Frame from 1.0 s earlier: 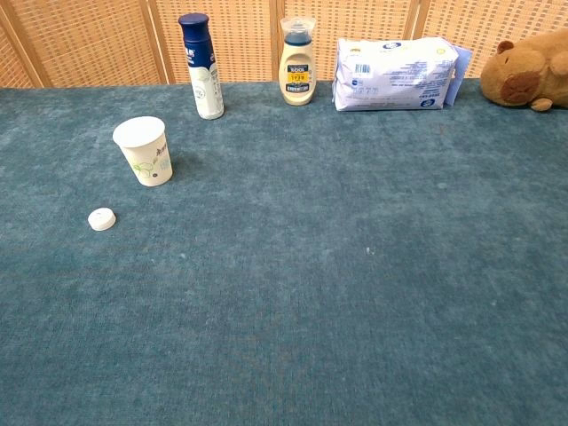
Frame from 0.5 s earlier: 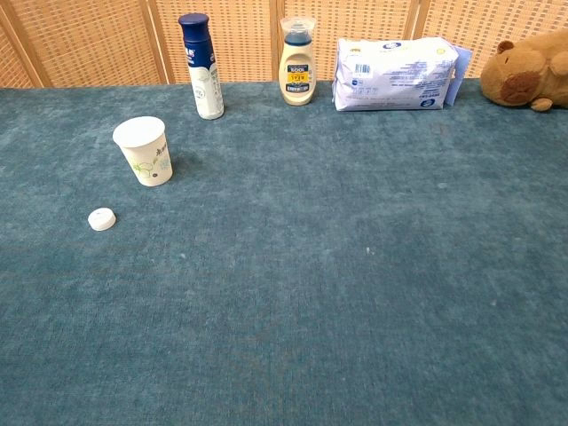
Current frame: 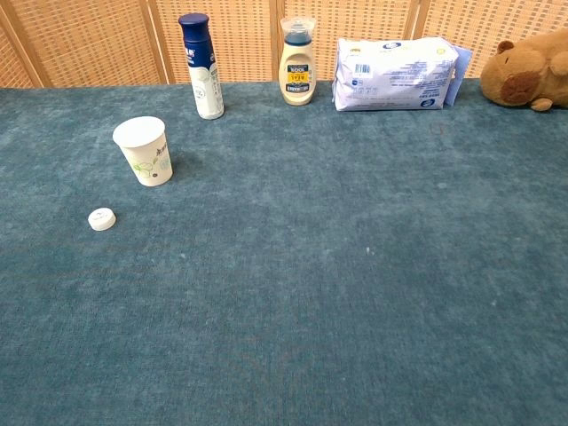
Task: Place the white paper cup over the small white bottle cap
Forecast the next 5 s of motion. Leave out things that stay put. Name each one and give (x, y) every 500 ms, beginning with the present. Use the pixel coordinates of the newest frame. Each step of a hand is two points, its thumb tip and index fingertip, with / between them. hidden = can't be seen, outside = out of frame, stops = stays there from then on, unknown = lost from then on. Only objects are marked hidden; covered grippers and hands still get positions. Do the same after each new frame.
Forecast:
white paper cup: (145, 150) (145, 150) (145, 150) (145, 150) (141, 151) (138, 150) (149, 138) (181, 155) (175, 179) (171, 184) (171, 185)
five-fingered robot hand: outside (51, 158)/(113, 101) (90, 158)/(144, 108) (125, 159)/(170, 114) (130, 162)/(165, 128) (128, 162)/(154, 136) (140, 150)/(159, 120) (171, 161)/(184, 131) (162, 185)/(188, 146) (135, 172)/(178, 122) (135, 186)/(189, 137)

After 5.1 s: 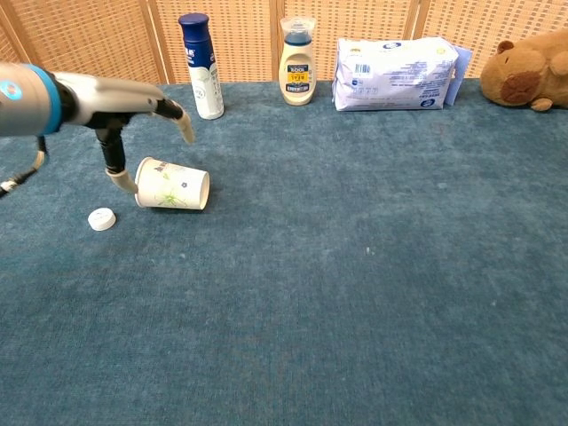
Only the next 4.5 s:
white paper cup: (171, 185) (171, 185) (166, 191) (165, 178) (143, 138) (97, 164) (80, 176) (81, 190) (79, 203) (75, 210)
five-fingered robot hand: (137, 191)/(192, 142) (168, 213)/(216, 169) (169, 209)/(205, 180) (167, 197)/(200, 165) (150, 149)/(173, 105) (89, 167)/(118, 114) (73, 180)/(95, 122) (75, 196)/(94, 133) (71, 210)/(97, 143) (48, 202)/(84, 124)

